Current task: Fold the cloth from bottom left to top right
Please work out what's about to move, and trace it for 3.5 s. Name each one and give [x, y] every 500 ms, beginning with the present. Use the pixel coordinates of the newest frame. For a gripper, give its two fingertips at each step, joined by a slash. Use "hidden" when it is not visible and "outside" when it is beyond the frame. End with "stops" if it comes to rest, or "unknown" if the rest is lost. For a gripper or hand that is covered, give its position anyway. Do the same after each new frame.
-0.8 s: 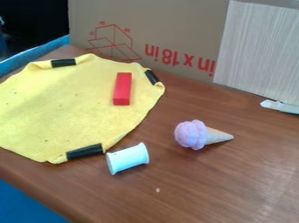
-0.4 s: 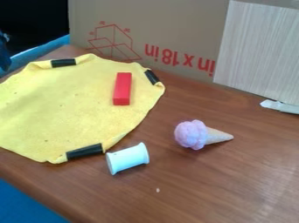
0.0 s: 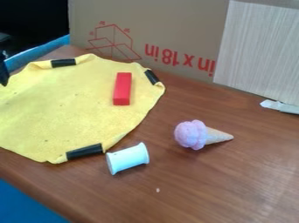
yellow cloth with black tape: [70, 107] [70, 107] [70, 107] [68, 107] [67, 107] [75, 109] [84, 106] [97, 104]
robot gripper: [5, 86]/[0, 89] outside outside outside [0, 89]/[0, 91] [21, 89]/[12, 90] [67, 81]/[57, 83] [117, 68]/[108, 70]

